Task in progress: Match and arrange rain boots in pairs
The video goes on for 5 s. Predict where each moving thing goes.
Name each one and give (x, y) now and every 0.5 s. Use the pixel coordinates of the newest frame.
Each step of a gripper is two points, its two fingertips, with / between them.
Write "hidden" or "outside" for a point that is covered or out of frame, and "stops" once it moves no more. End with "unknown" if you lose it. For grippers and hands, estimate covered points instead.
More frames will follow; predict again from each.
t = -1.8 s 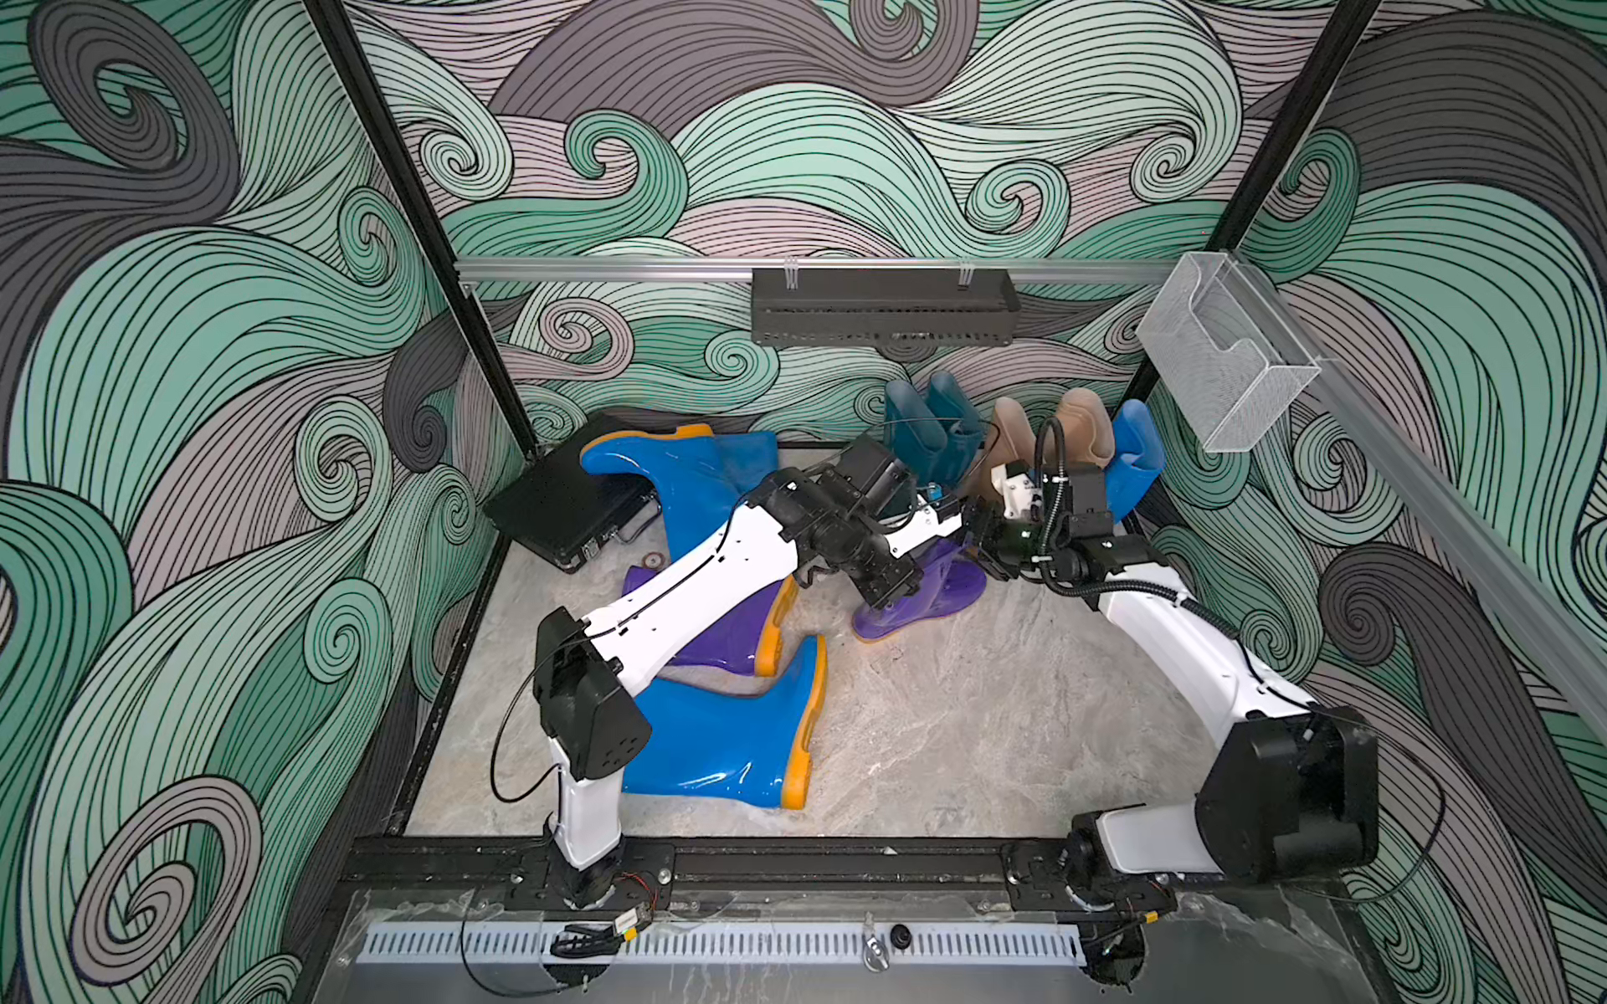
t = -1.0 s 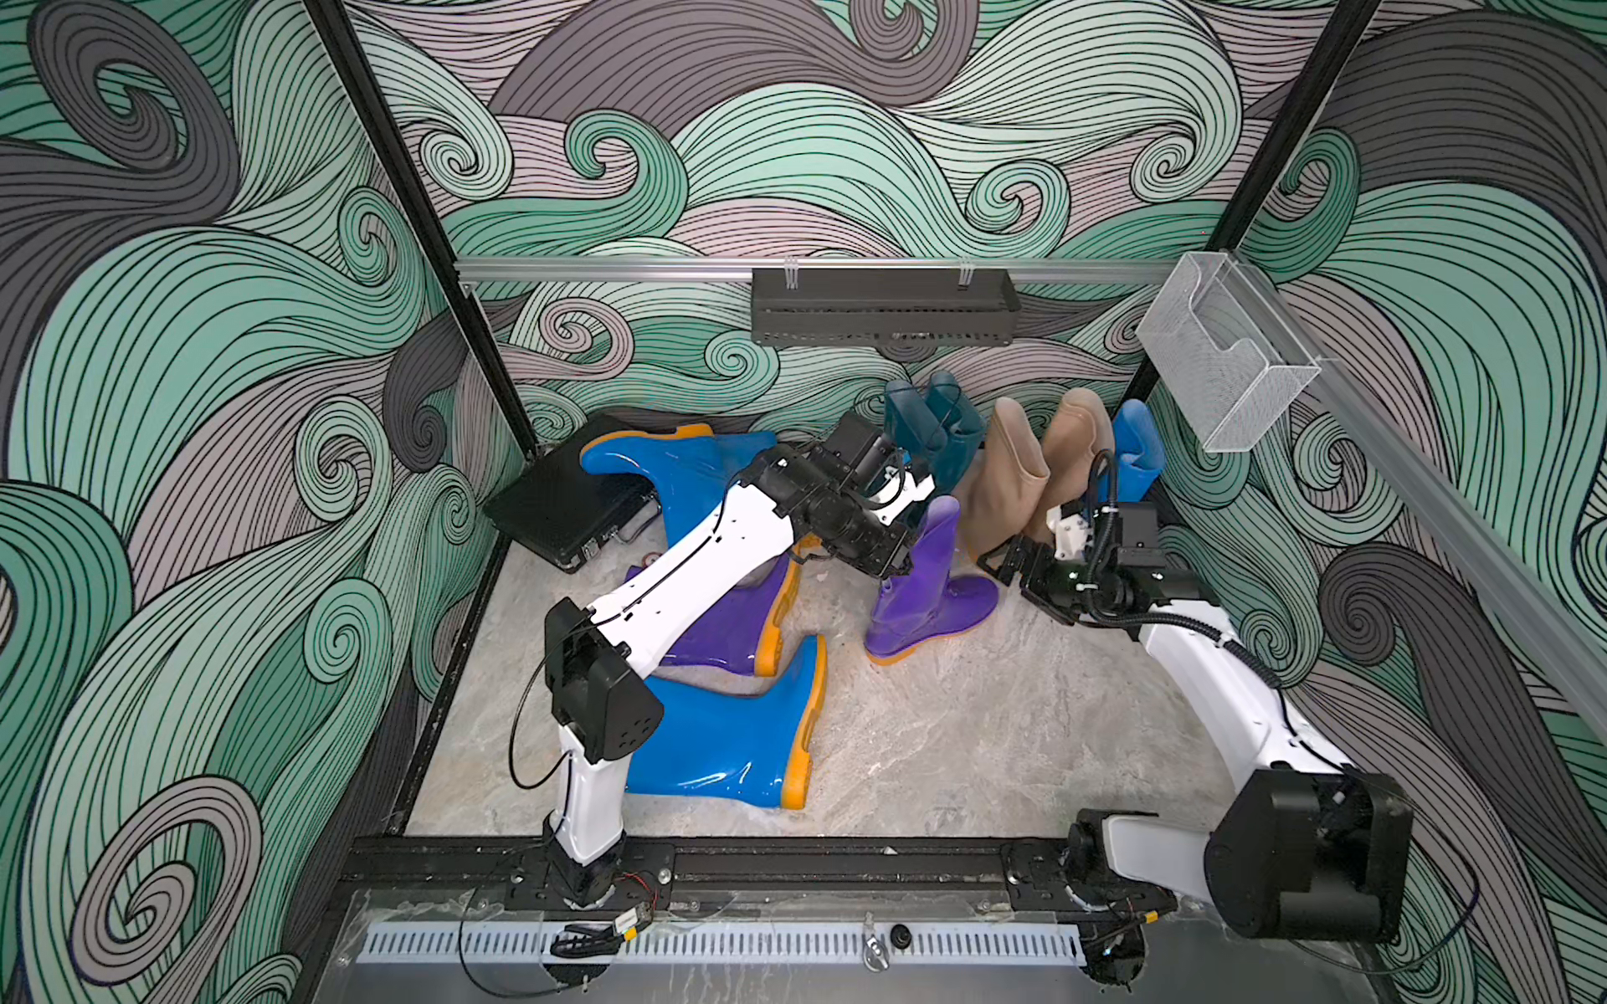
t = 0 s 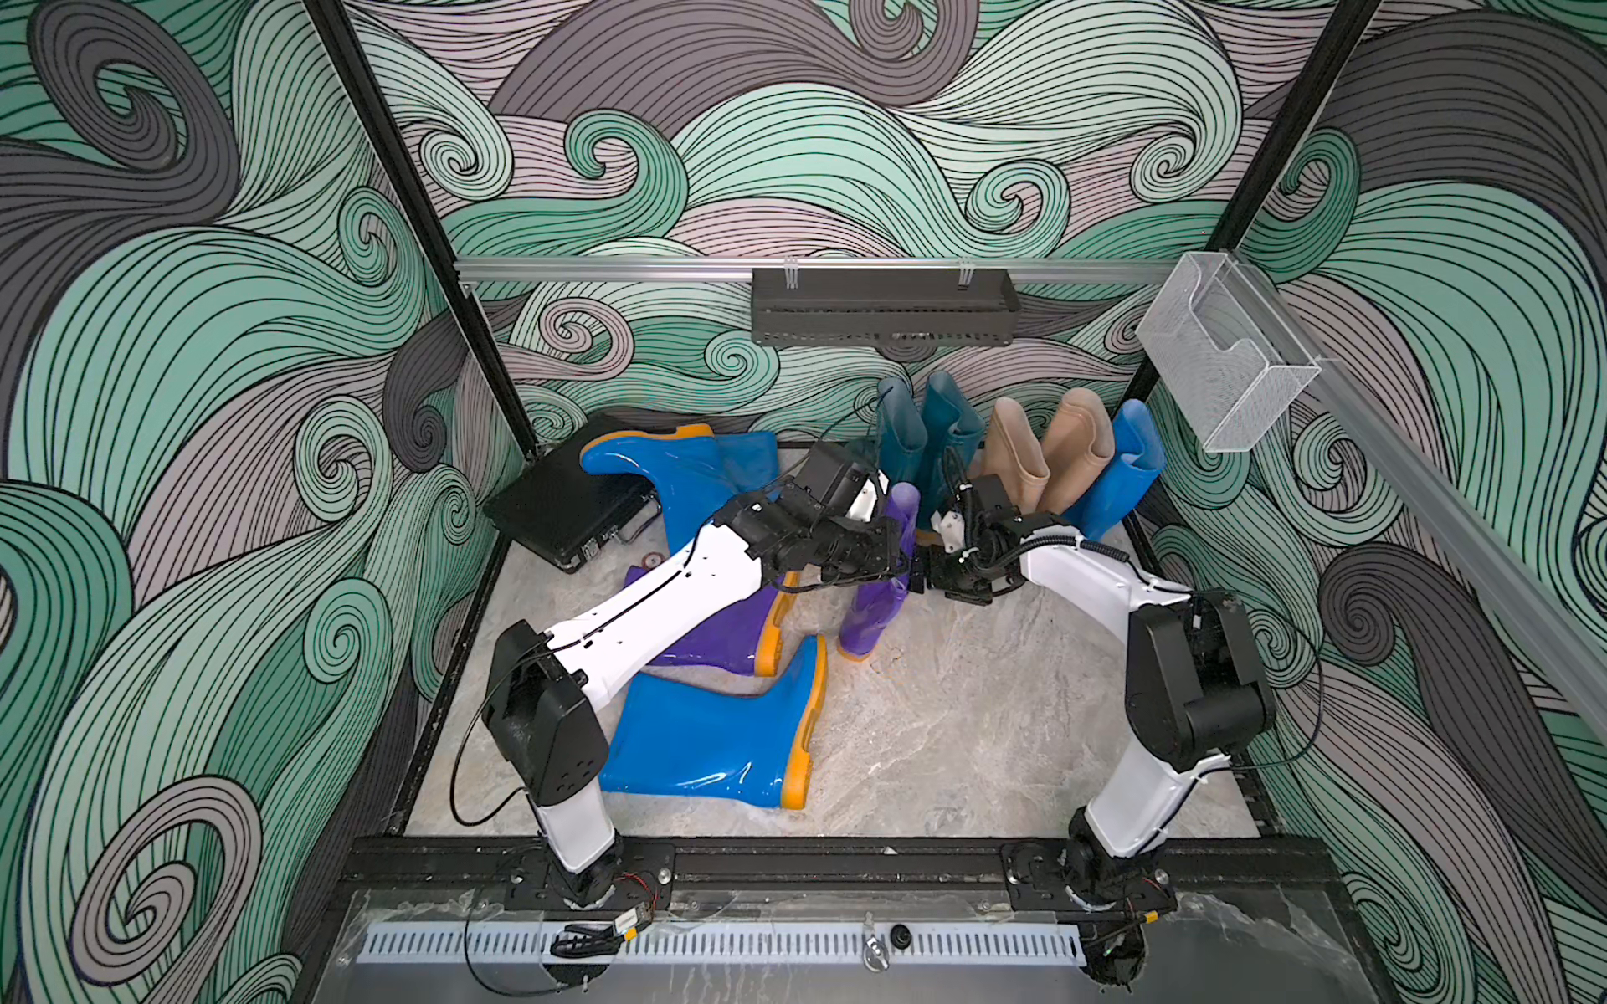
purple rain boot: (711, 617) (711, 617) (711, 617) (711, 617) (711, 617) (711, 617) (713, 617) (716, 594) (718, 570) (713, 563) (697, 544)
robot's left gripper: (904, 566)/(908, 565) (870, 535)/(915, 539) (736, 506)/(794, 507) (584, 617)/(640, 586) (581, 656)/(623, 611) (602, 657)/(632, 616) (621, 631)/(630, 617) (642, 573)/(643, 572) (683, 517)/(685, 516) (690, 484)/(691, 483) (684, 459)/(686, 458)
robot's right gripper: (899, 586)/(944, 594) (940, 581)/(994, 588) (884, 537)/(939, 542) (857, 560)/(896, 555) (881, 574)/(883, 573) (881, 580)/(894, 573) (869, 573)/(900, 556) (880, 572)/(919, 547) (859, 559)/(900, 520) (757, 584)/(802, 530) (691, 588)/(738, 538)

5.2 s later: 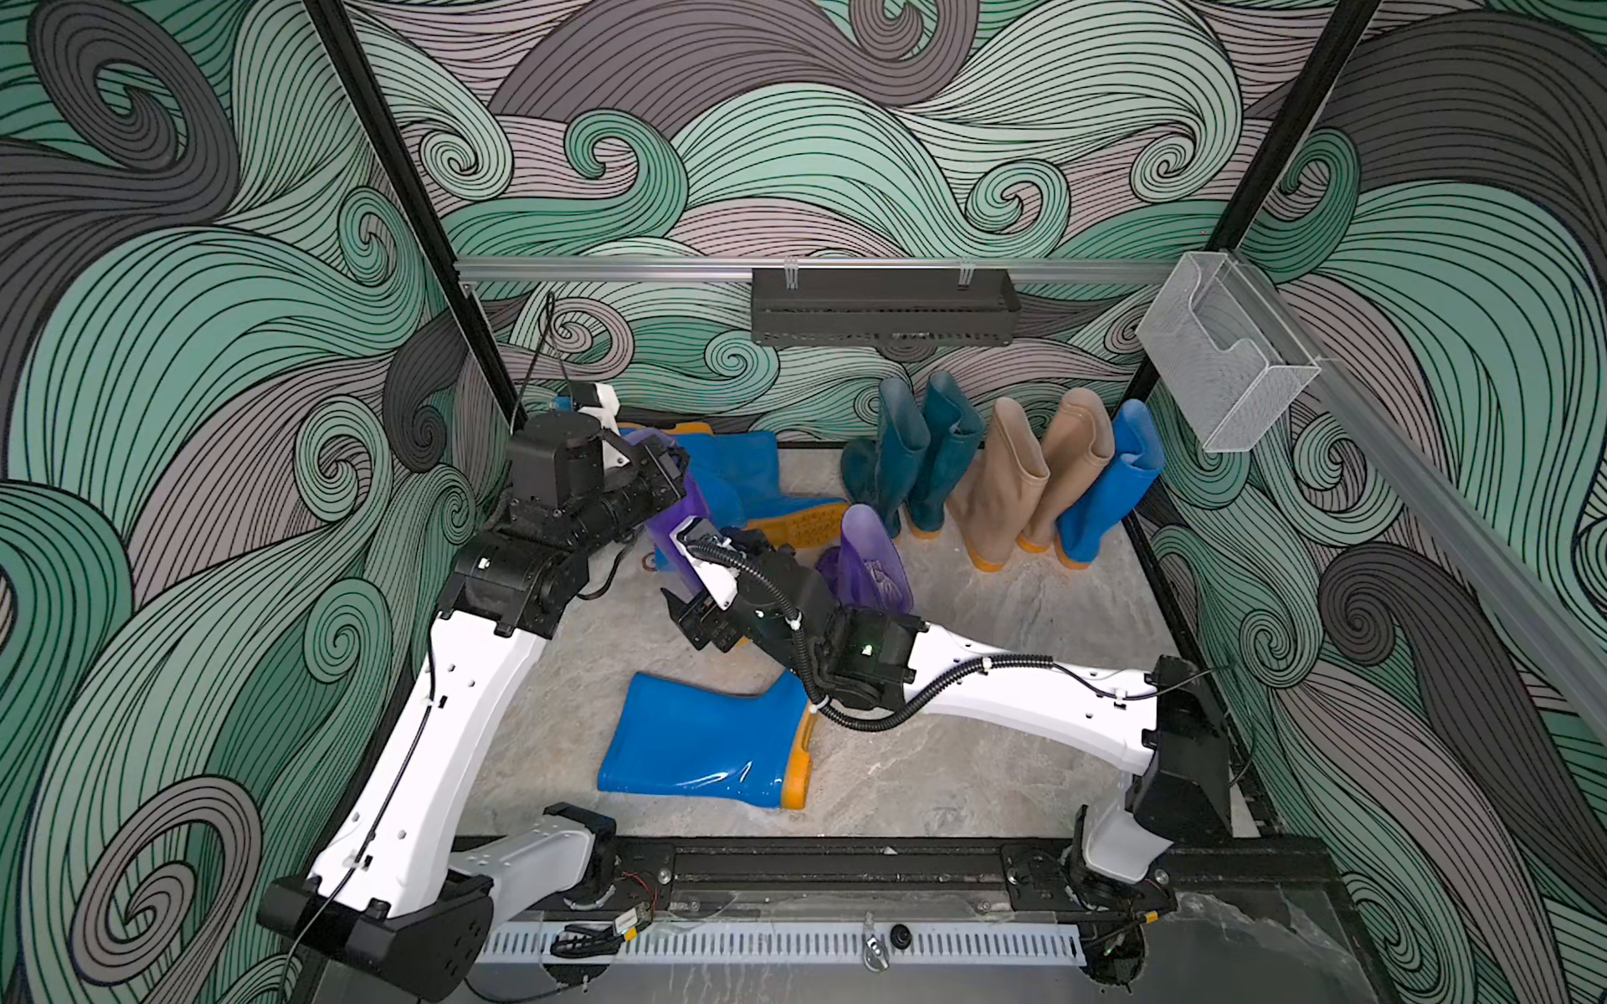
purple rain boot: (696, 540) (698, 535) (693, 547) (709, 504) (791, 395) (885, 385) (961, 454) (967, 522) (942, 546) (946, 572) (945, 588)
robot's left gripper: (684, 454)/(686, 453) (688, 446)/(690, 445) (684, 426)/(701, 417) (609, 415)/(667, 399) (638, 465)/(690, 450) (689, 499)/(731, 486) (708, 501)/(745, 490) (711, 503)/(747, 491) (714, 505)/(751, 493) (720, 520)/(758, 509) (782, 532)/(833, 533)
robot's right gripper: (668, 588)/(720, 538) (683, 549)/(732, 520) (699, 538)/(702, 536) (712, 516)/(715, 514) (787, 398)/(789, 397) (970, 373)/(973, 372) (1004, 493)/(1007, 492) (975, 542)/(978, 542) (952, 548)/(954, 547) (921, 597)/(950, 579) (930, 594)/(983, 576)

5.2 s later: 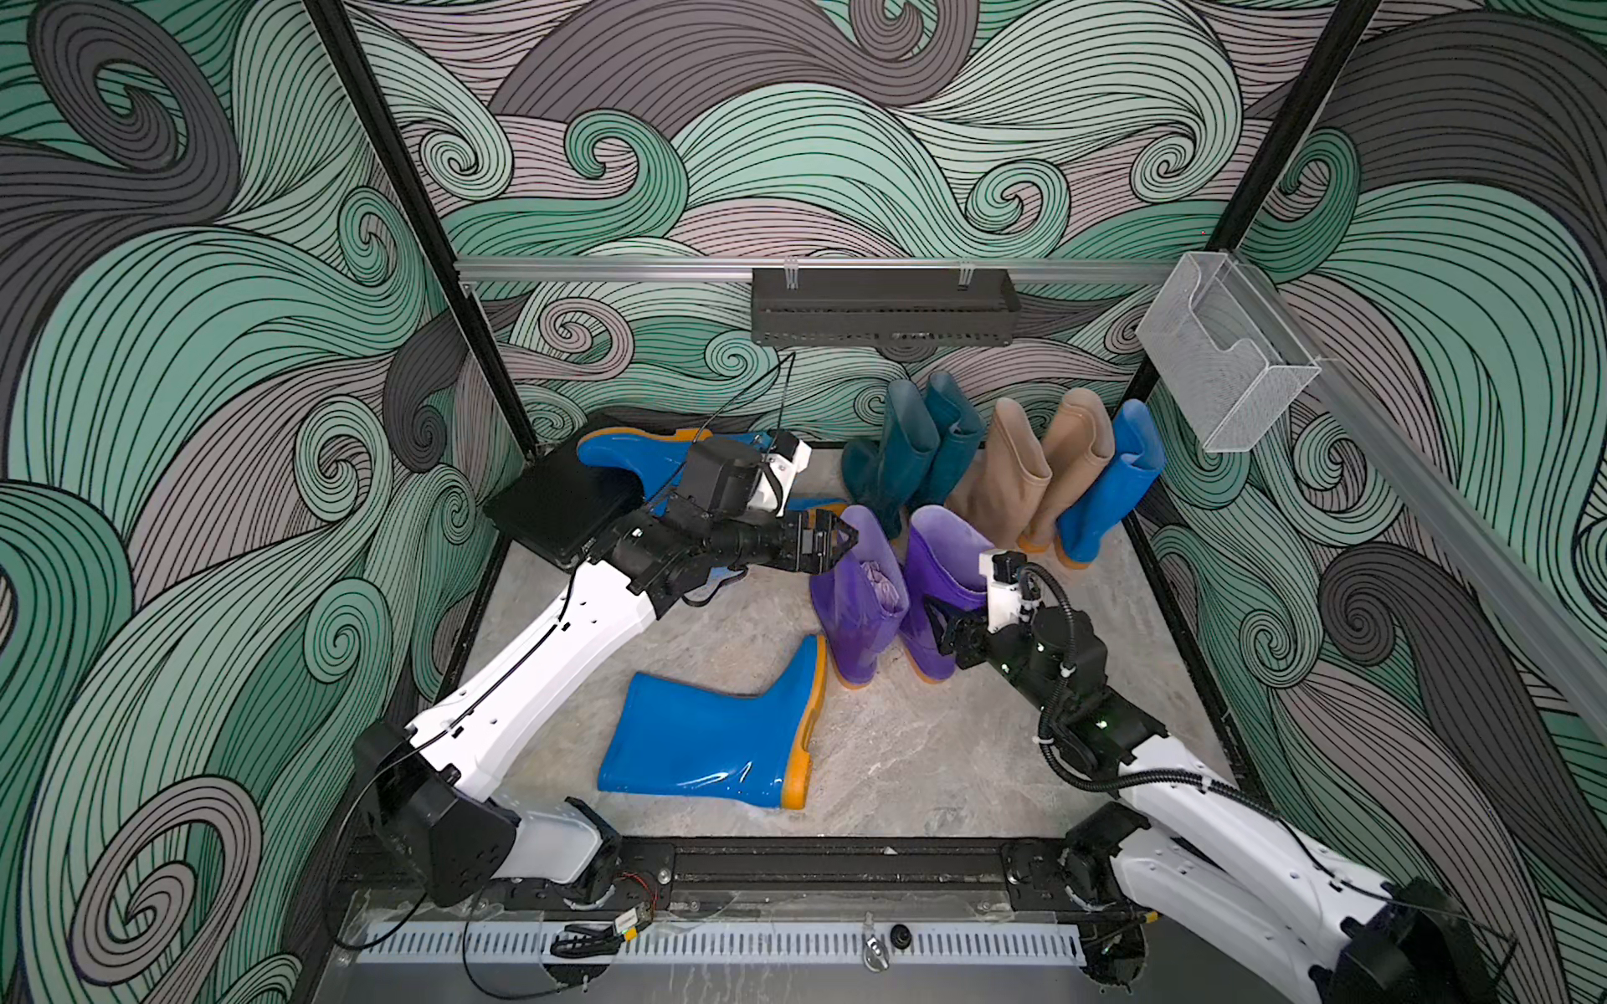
glossy blue rain boot: (723, 738) (723, 738) (723, 738) (723, 738) (723, 738) (725, 738) (730, 738) (725, 735) (682, 719) (639, 703) (645, 689)
robot's left gripper: (802, 529)/(854, 537) (832, 548)/(869, 555) (829, 545)/(857, 549) (725, 514)/(779, 512) (630, 652)/(689, 623) (616, 716)/(676, 683) (629, 706)/(680, 680) (663, 680)/(665, 679) (648, 627)/(650, 626) (643, 604)/(645, 603) (653, 594)/(654, 593)
robot's right gripper: (922, 598)/(962, 586) (927, 585)/(931, 585) (901, 575)/(908, 576) (923, 565)/(981, 569) (908, 559)/(970, 544) (905, 578)/(968, 554) (900, 576)/(961, 550) (895, 585)/(953, 553) (902, 592)/(959, 557) (890, 596)/(944, 556) (868, 605)/(910, 554)

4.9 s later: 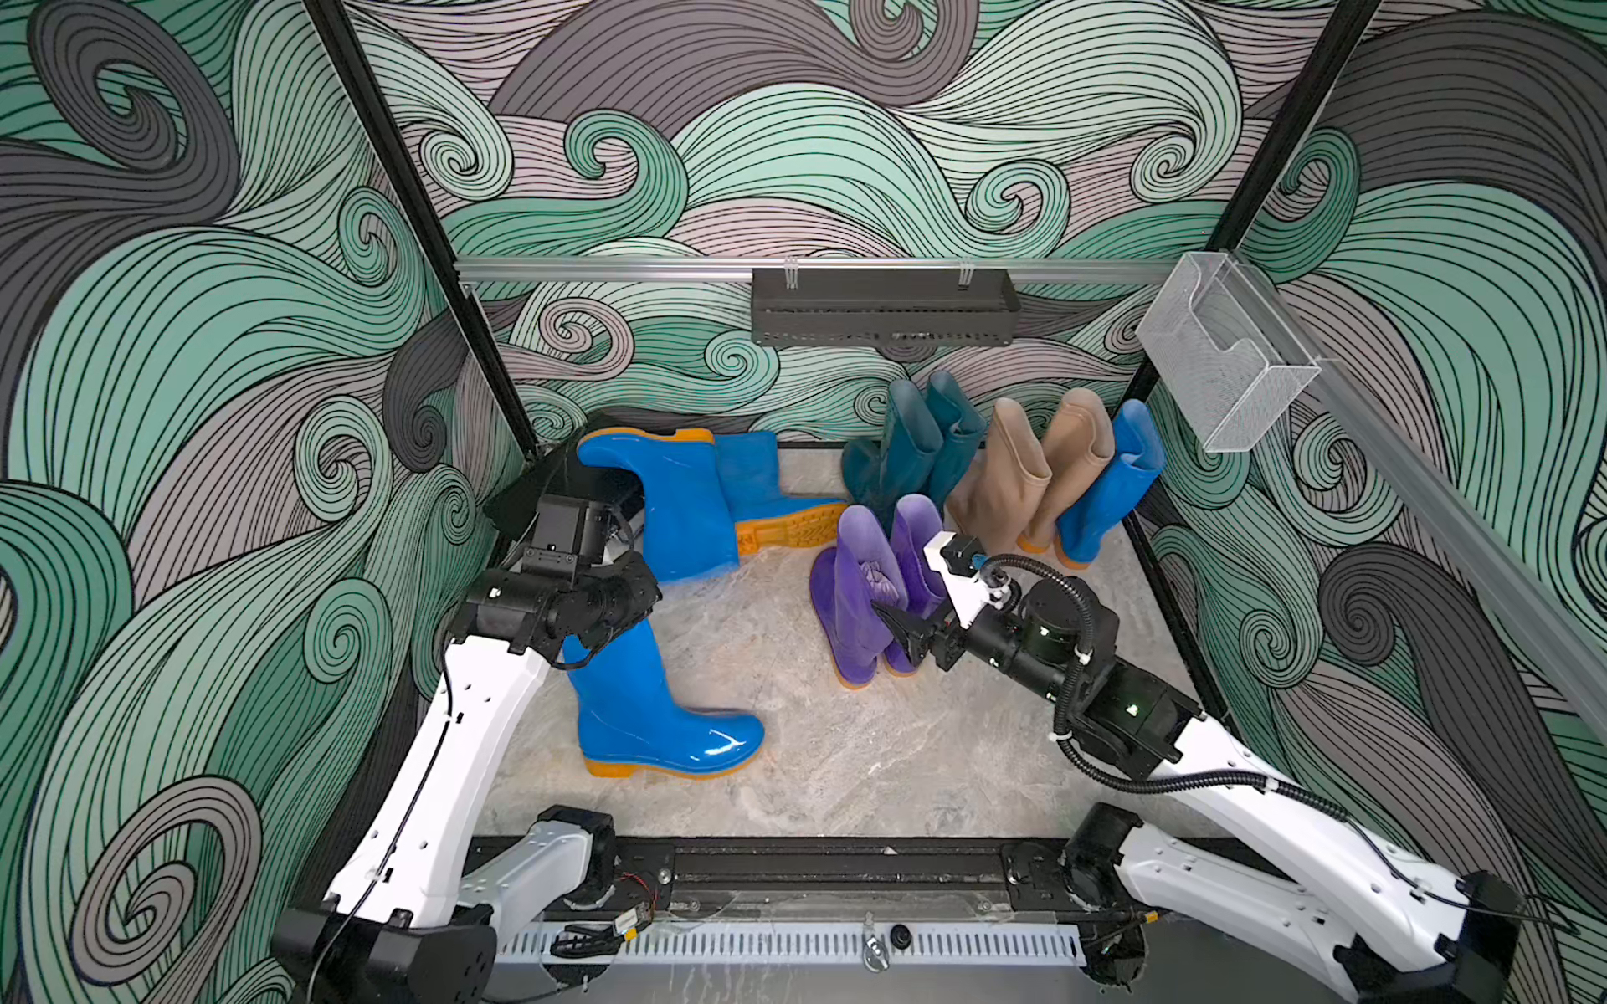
glossy blue rain boot: (643, 693) (652, 676) (658, 670) (684, 650) (687, 648) (688, 631) (693, 633) (700, 645) (699, 648) (692, 646) (663, 658)
robot's left gripper: (651, 597)/(653, 596) (659, 569)/(661, 568) (659, 559)/(660, 558) (657, 550)/(658, 549) (630, 542)/(689, 515) (603, 561)/(674, 596) (592, 575)/(647, 636) (598, 581)/(652, 644) (615, 594)/(665, 655) (660, 635)/(662, 638) (654, 617)/(657, 618)
robot's right gripper: (872, 603)/(917, 556) (848, 613)/(882, 550) (738, 666)/(753, 604) (669, 647)/(683, 602) (670, 636)/(670, 634) (686, 617)/(687, 615) (691, 629)/(691, 627) (706, 646)/(705, 643) (706, 654)/(705, 652) (698, 641)/(698, 639) (699, 611)/(707, 550)

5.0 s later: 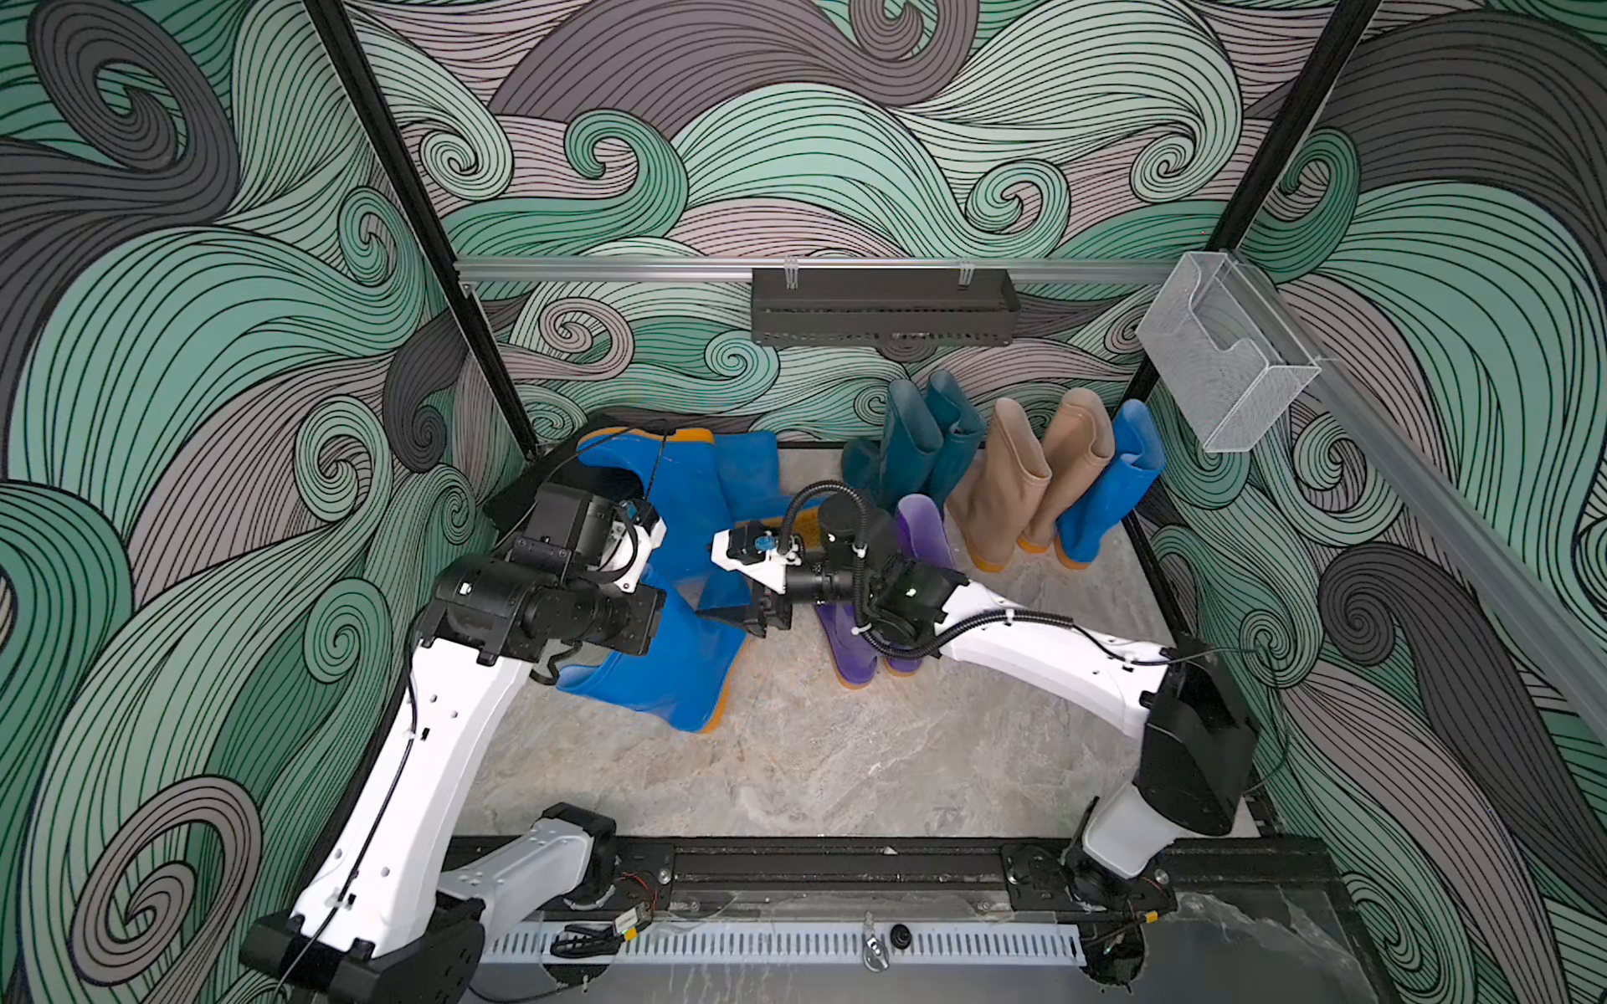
glossy blue rain boot: (663, 658) (675, 655) (718, 658) (746, 630) (766, 622) (780, 618) stops
glossy blue rain boot: (1112, 482) (1112, 482) (1112, 482) (1112, 482) (1112, 482) (1112, 482) (1114, 484) (1115, 484) (1112, 530) (1102, 597) (1075, 565)
robot's left gripper: (654, 617)/(657, 618) (672, 607)/(674, 607) (715, 606)/(717, 604) (755, 572)/(757, 571) (787, 565)/(789, 564) (796, 562)/(800, 562) (760, 520)/(804, 520) (734, 512)/(780, 515) (721, 521)/(766, 526) (698, 507)/(747, 511) (708, 512)/(755, 517)
robot's right gripper: (699, 611)/(707, 550) (792, 538)/(828, 490) (898, 528)/(952, 499) (994, 519)/(1054, 517) (1066, 546)/(1118, 560) (1091, 527)/(1146, 546) (1098, 500)/(1154, 517) (1111, 474)/(1138, 481) (1127, 520)/(1132, 521) (1125, 575)/(1130, 576) (1097, 563)/(1101, 563)

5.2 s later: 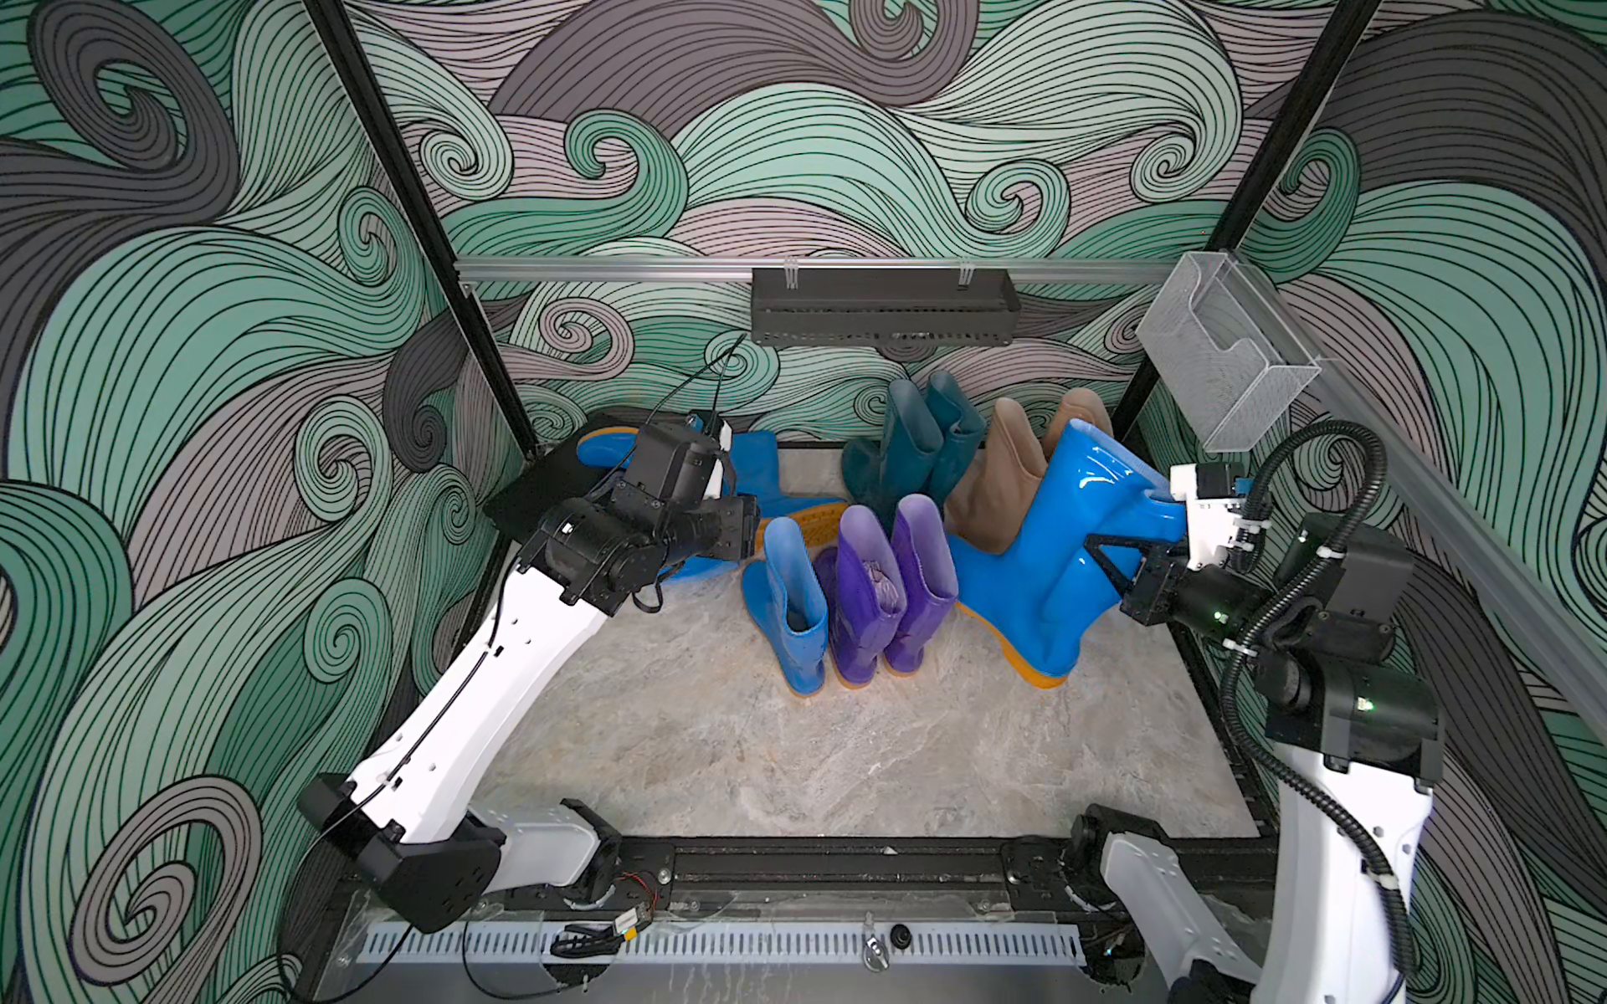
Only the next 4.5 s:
glossy blue rain boot: (1065, 552) (1070, 467) (1047, 538) (1024, 608) (1017, 624) (1017, 631) stops
robot's left gripper: (710, 510)/(757, 515) (708, 511)/(757, 516) (617, 546)/(675, 533) (612, 607)/(656, 572) (621, 623)/(655, 580) (634, 619)/(664, 576) (643, 580)/(671, 546) (665, 546)/(666, 545) (653, 474)/(655, 473) (632, 464)/(633, 464)
robot's right gripper: (1089, 539)/(1093, 539) (1105, 461)/(1108, 461) (1111, 521)/(1115, 520) (1044, 605)/(1047, 604) (1007, 613)/(1033, 606) (1023, 589)/(1073, 577) (1027, 586)/(1081, 574) (1041, 577)/(1098, 563) (1050, 556)/(1110, 531) (942, 564)/(981, 513)

